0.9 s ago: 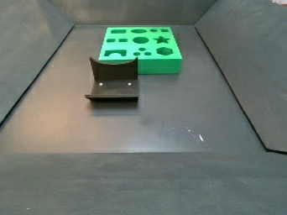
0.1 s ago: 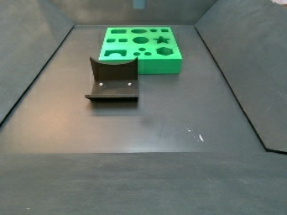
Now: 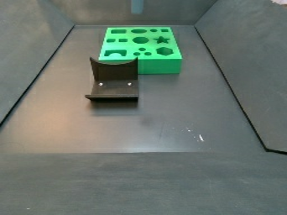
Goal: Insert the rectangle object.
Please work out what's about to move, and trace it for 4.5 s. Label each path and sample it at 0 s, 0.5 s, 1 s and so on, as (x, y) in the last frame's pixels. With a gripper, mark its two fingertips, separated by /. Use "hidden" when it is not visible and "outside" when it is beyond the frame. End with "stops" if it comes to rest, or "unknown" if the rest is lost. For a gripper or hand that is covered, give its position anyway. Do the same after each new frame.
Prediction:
blue rectangular block: (137, 5) (129, 12) (123, 13) (119, 16) (119, 16) (118, 16) (118, 17) (119, 19) (120, 24) (122, 26)
robot gripper: outside (121, 5)/(134, 6) (115, 6)/(127, 9) (115, 9)/(122, 13) (118, 9)/(119, 12) (120, 9)/(116, 13) (120, 11)/(115, 14) (121, 14)/(115, 18) (122, 21)/(117, 25) (122, 25)/(118, 29)

